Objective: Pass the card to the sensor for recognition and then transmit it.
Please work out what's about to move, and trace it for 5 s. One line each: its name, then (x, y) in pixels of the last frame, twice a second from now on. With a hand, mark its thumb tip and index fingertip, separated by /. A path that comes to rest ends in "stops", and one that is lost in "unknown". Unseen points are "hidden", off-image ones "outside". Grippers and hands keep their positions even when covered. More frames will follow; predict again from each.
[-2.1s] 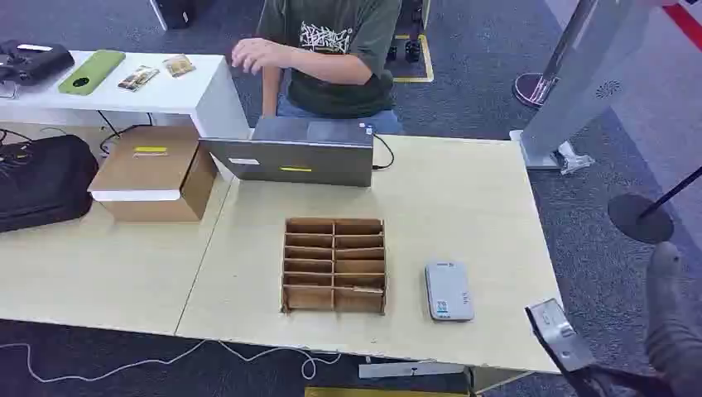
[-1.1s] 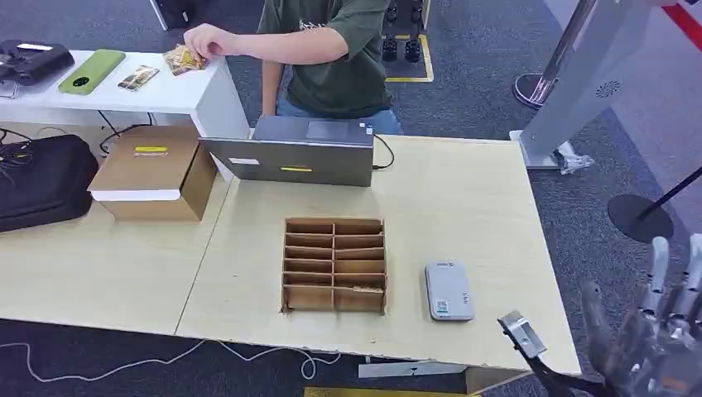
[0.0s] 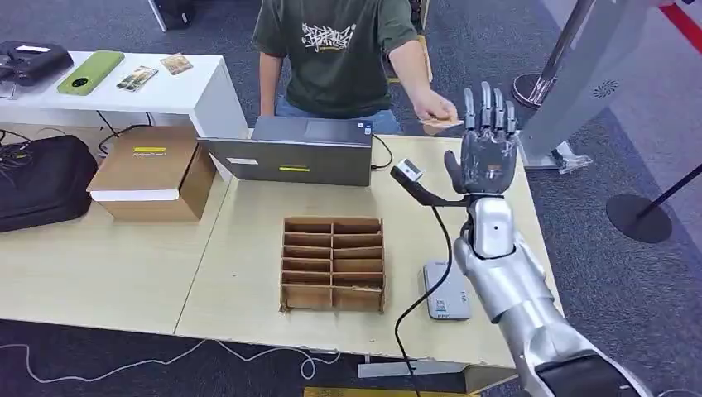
yellow printed card: (442, 123) (443, 140) (439, 134) (439, 130) (441, 140) (452, 182) (486, 226) (496, 260) (489, 290) stops
robot hand: (449, 152)/(467, 90) (433, 149)/(439, 86) (434, 141)/(435, 105) (437, 134)/(435, 119) (443, 140)/(443, 131) (461, 179)/(468, 171) (496, 224)/(505, 216) (505, 258)/(514, 251) (498, 288)/(506, 280) (494, 289)/(501, 281) (495, 285)/(502, 275)
human hand on the right: (444, 116)/(453, 122) (443, 134)/(451, 138) (442, 127)/(449, 133) (439, 125)/(444, 132) (414, 131)/(418, 141) (381, 140)/(383, 150) stops

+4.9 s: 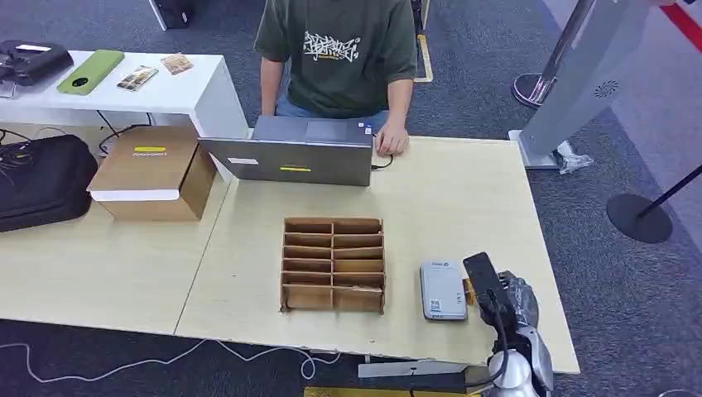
yellow printed card: (484, 290) (498, 278) (494, 274) (463, 280) (447, 283) (436, 284) (447, 266) (463, 243) (478, 220) (468, 151) (439, 98)
robot hand: (493, 287)/(500, 277) (504, 277)/(511, 267) (502, 274)/(508, 263) (475, 279)/(481, 269) (457, 280)/(464, 270) (445, 277)/(451, 267) (453, 261)/(460, 251) (466, 241)/(475, 232) (479, 222)/(489, 213) (466, 154)/(479, 145) (433, 102)/(434, 90)
human hand on the right: (377, 143)/(381, 152) (377, 143)/(381, 152) (377, 143)/(381, 152) (377, 143)/(381, 152) (376, 143)/(380, 152) (376, 143)/(380, 152) (376, 143)/(380, 152) (376, 143)/(380, 152) (376, 143)/(380, 152) (375, 143)/(379, 152) (389, 122)/(388, 135)
human hand on the left: (273, 128)/(268, 137) (273, 128)/(268, 137) (273, 128)/(268, 137) (273, 128)/(268, 137) (273, 128)/(268, 137) (273, 128)/(268, 137) (274, 92)/(274, 100) (276, 47)/(282, 54) (278, 1)/(290, 8) (297, 0)/(307, 1) (299, 79)/(297, 90)

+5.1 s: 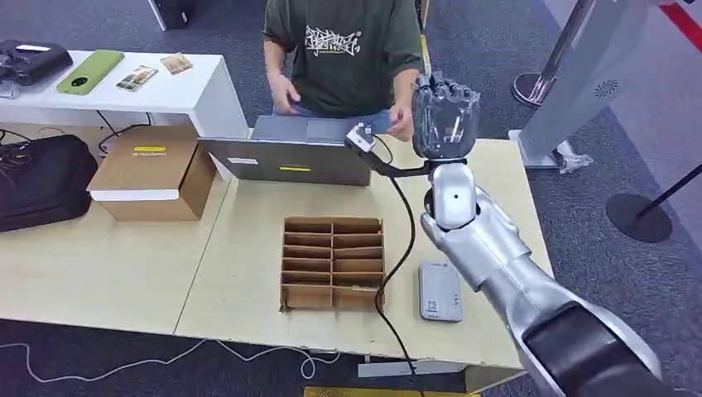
yellow printed card: (432, 88) (422, 90) (396, 84) (283, 55) (184, 59) (190, 62) stops
robot hand: (426, 92)/(423, 80) (416, 94)/(412, 79) (411, 101)/(409, 72) (413, 137)/(421, 78) (445, 208)/(473, 152) (442, 258)/(460, 197) (424, 293)/(434, 229) (384, 308)/(389, 244) (358, 311)/(359, 247) (356, 300)/(355, 239) (362, 300)/(359, 246)
human hand on the right: (393, 116)/(391, 130) (399, 101)/(411, 102) (385, 82)/(393, 90) (293, 61)/(294, 68) (202, 56)/(197, 65) (292, 85)/(293, 97) (352, 110)/(355, 123) (366, 128)/(369, 140) (374, 139)/(377, 150) stops
human hand on the left: (298, 99)/(294, 113) (274, 126)/(268, 135) stops

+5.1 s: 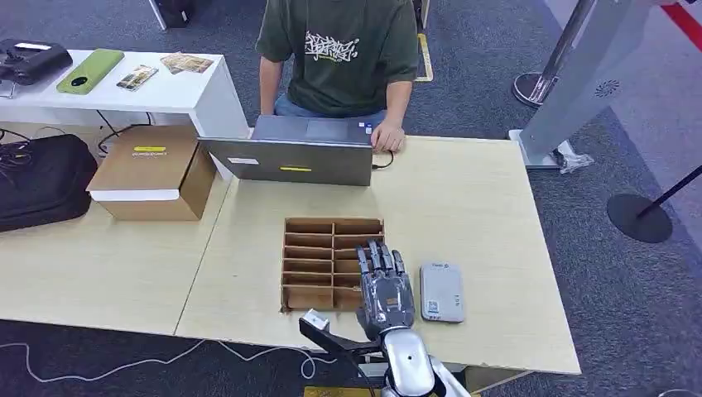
yellow printed card: (367, 292) (367, 292) (367, 292) (368, 291) (369, 286) (387, 272) (476, 235) (602, 263) (633, 269) (583, 152) (514, 109)
robot hand: (363, 300)/(360, 248) (365, 300)/(361, 247) (368, 300)/(362, 247) (370, 298)/(364, 252) (372, 291)/(369, 274) (391, 277)/(390, 264) (490, 243)/(499, 235) (620, 283)/(635, 278) (653, 290)/(670, 286) (595, 159)/(613, 152) (519, 114)/(531, 103)
human hand on the right: (373, 138)/(376, 149) (373, 138)/(376, 149) (373, 138)/(376, 149) (373, 138)/(376, 149) (373, 138)/(376, 149) (373, 138)/(376, 149) (373, 138)/(376, 149) (373, 138)/(376, 149) (373, 138)/(376, 149) (398, 125)/(395, 139) (398, 111)/(399, 122)

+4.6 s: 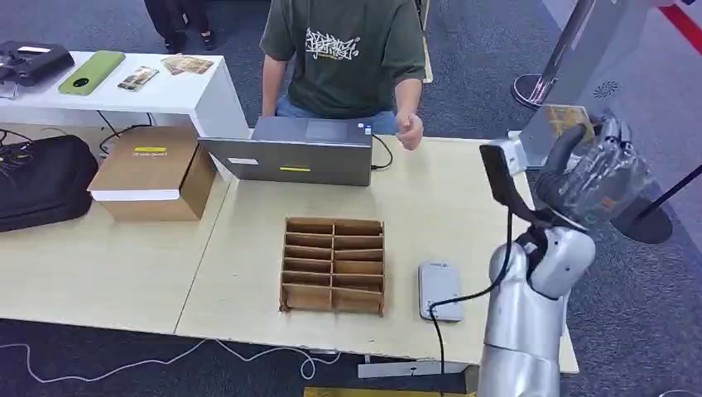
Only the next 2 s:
yellow printed card: (569, 124) (500, 106) (431, 87) (406, 82) hidden
robot hand: (579, 128)/(598, 120) (504, 111)/(515, 99) (429, 94)/(431, 77) (401, 88)/(401, 69) (401, 90)/(403, 57)
human hand on the right: (404, 122)/(399, 136) (397, 108)/(398, 119) (390, 95)/(397, 102) (387, 84)/(398, 92) (389, 78)/(401, 88)

